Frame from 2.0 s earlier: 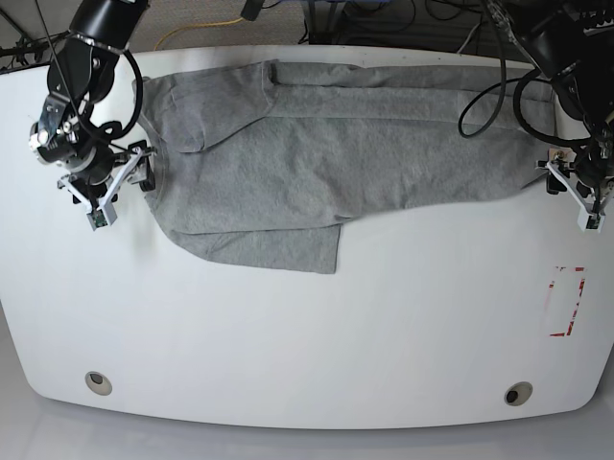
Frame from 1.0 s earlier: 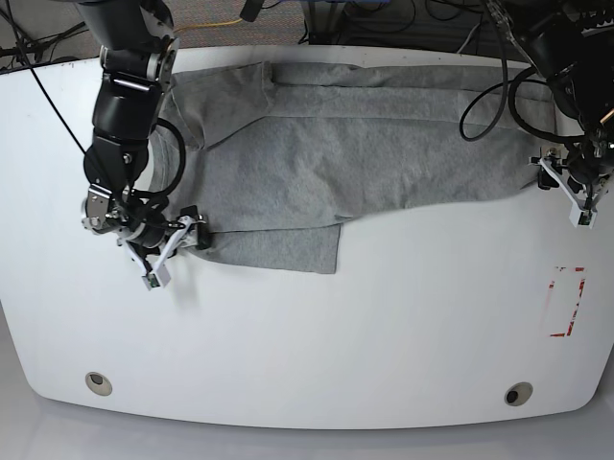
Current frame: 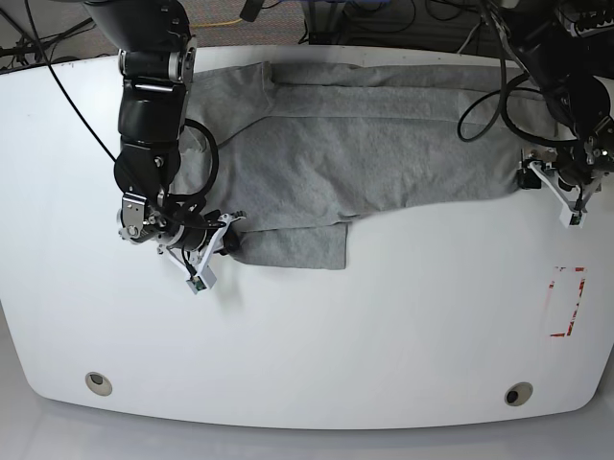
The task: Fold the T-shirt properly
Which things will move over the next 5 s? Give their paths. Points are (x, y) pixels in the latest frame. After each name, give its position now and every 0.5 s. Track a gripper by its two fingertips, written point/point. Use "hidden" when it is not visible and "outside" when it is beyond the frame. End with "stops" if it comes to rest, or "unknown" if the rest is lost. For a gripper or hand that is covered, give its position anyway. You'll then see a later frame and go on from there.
grey T-shirt: (330, 151) (332, 151) (332, 151) (332, 151) (333, 151) (334, 152) (335, 155) (336, 162) (337, 172) stops
robot's left gripper: (562, 196)/(527, 194) (554, 194)/(539, 194) (559, 215)/(559, 215) (569, 205)/(551, 204) (573, 188)/(552, 189) (562, 189)/(561, 189) (579, 215)/(578, 215) (583, 255)/(582, 255) (578, 275)/(561, 273) (571, 252)/(544, 253) (564, 253)/(539, 260)
robot's right gripper: (234, 249)/(232, 249) (232, 247)/(231, 247) (232, 244)/(231, 244) (232, 242)/(231, 242) (232, 242)/(230, 242) (232, 242)/(230, 242) (219, 241)/(217, 242) (205, 266)/(203, 266) (196, 266)/(194, 267) (199, 256)/(197, 257) (199, 252)/(198, 253)

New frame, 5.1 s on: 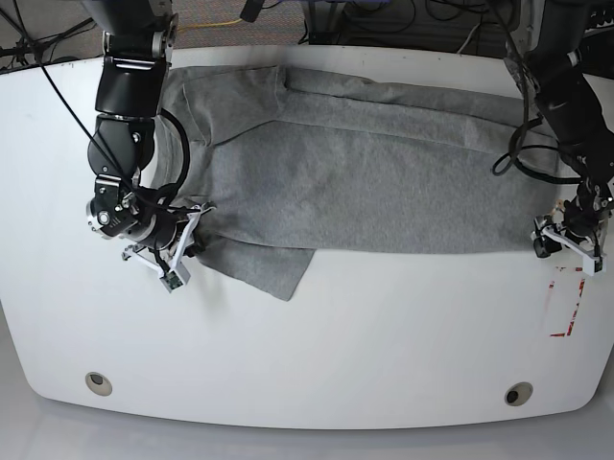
grey T-shirt: (338, 174) (338, 175) (338, 176) (335, 171) (330, 158) (324, 145) (319, 137) (319, 137) (320, 137) (323, 135) (327, 133)
robot's left gripper: (571, 256)/(546, 263) (557, 250)/(533, 256) (531, 256)/(530, 256) (552, 276)/(551, 276) (564, 258)/(563, 258) (562, 214)/(561, 213) (565, 189)/(544, 185) (576, 231)/(548, 223) (549, 194)/(522, 187) (555, 175)/(529, 169) (550, 170)/(524, 165)
robot's right gripper: (200, 252)/(198, 253) (199, 252)/(197, 252) (197, 254)/(195, 254) (190, 271)/(188, 272) (171, 246)/(169, 247) (168, 178)/(166, 179) (185, 137)/(161, 145) (152, 145)/(122, 150) (191, 195)/(163, 201) (243, 195)/(217, 204) (261, 203)/(236, 210)

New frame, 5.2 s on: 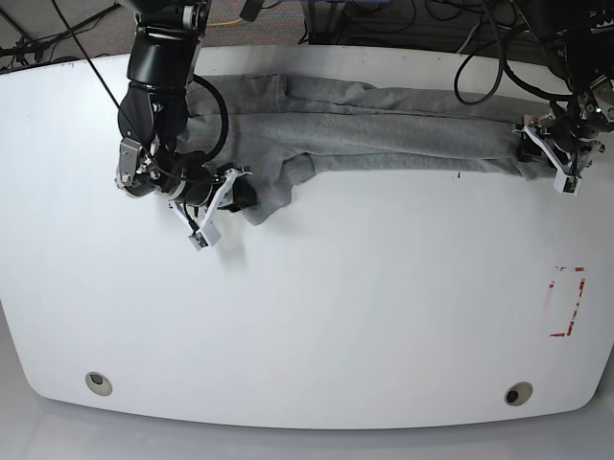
grey T-shirt: (328, 132) (328, 132) (332, 127) (332, 127) (332, 126) (332, 126) (332, 126) (332, 126) (323, 129) (305, 134) (297, 135)
robot's left gripper: (550, 170)/(524, 164) (550, 170)/(524, 164) (549, 168)/(523, 163) (550, 169)/(524, 164) (555, 163)/(532, 164) (586, 145)/(562, 150) (567, 138)/(540, 140) (536, 140)/(532, 141) (534, 167)/(530, 166) (416, 159)/(413, 157) (376, 167)/(369, 163)
robot's right gripper: (252, 203)/(242, 206) (236, 206)/(236, 206) (211, 153)/(210, 153) (166, 137)/(142, 142) (219, 146)/(197, 154) (207, 143)/(189, 146) (209, 142)/(190, 145) (207, 142)/(188, 145) (204, 139)/(183, 142) stops

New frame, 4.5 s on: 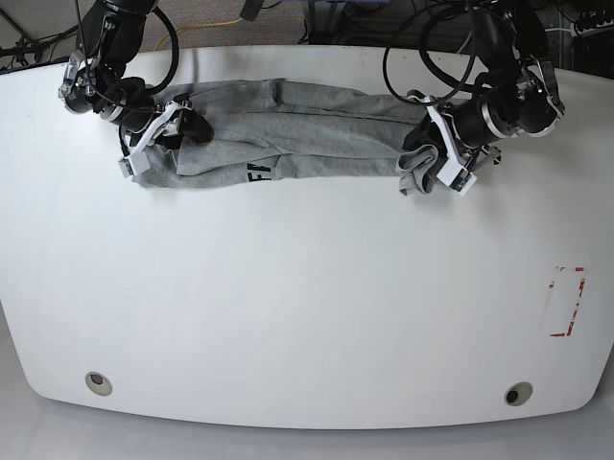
grey T-shirt: (305, 134) (297, 135) (291, 135) (283, 135) (278, 134) (279, 134) (281, 136) (287, 152) (312, 168) (322, 171) (329, 168)
robot's left gripper: (416, 159)/(413, 157) (376, 167)/(369, 163) (334, 181)/(308, 155) (418, 176)/(390, 155) (432, 147)/(426, 144) (428, 148)/(423, 146) (430, 149)/(424, 147) (411, 167)/(405, 165) (381, 162)/(374, 159) (383, 163)/(374, 159) (425, 189)/(413, 184)
robot's right gripper: (203, 141)/(182, 144) (203, 142)/(181, 145) (201, 142)/(179, 146) (185, 164)/(163, 168) (110, 160)/(85, 153) (175, 151)/(149, 148) (180, 155)/(178, 155) (205, 167)/(203, 168) (306, 192)/(304, 194) (332, 175)/(311, 193) (376, 157)/(352, 189)

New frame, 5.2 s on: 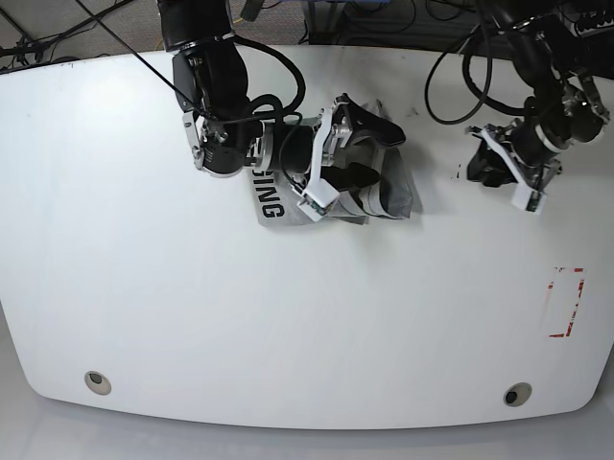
grey T-shirt: (332, 166) (332, 166) (332, 165) (344, 170) (376, 182) (382, 184) (396, 193) (396, 199) (405, 202) (468, 205) (574, 192)
robot's left gripper: (482, 191)/(470, 187) (452, 187)/(440, 177) (354, 166)/(344, 154) (400, 184)/(390, 173) (447, 239)/(436, 228) (404, 204)/(393, 193) (425, 207)/(415, 197) (433, 237)/(421, 226) (414, 221)/(384, 201) (497, 223)/(472, 215) outside/(592, 180)
robot's right gripper: (395, 147)/(373, 180) (293, 197)/(274, 214) (272, 224)/(262, 230) (278, 210)/(267, 216) (281, 208)/(270, 217) (311, 200)/(300, 208) (344, 165)/(334, 173) (388, 155)/(379, 165) (307, 191)/(296, 200) (298, 195)/(286, 203) (282, 201)/(270, 211)

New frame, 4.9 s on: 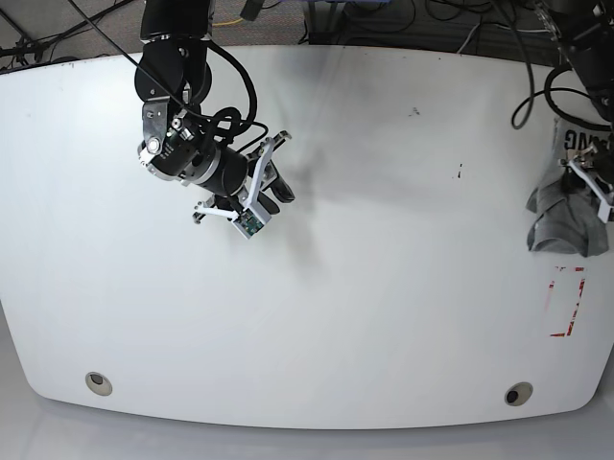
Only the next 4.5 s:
grey T-shirt: (574, 192) hidden hidden hidden (606, 159) stops
robot's left gripper: (595, 191)/(571, 188) outside (586, 242)/(556, 242) (503, 200)/(465, 199) (479, 86)/(438, 82) (467, 8)/(437, 3) outside outside (443, 15)/(422, 13) unknown
robot's right gripper: (287, 202)/(275, 212) (256, 206)/(244, 215) (191, 229)/(178, 236) (174, 188)/(161, 192) (162, 95)/(150, 98) outside outside outside (224, 7)/(214, 8) unknown

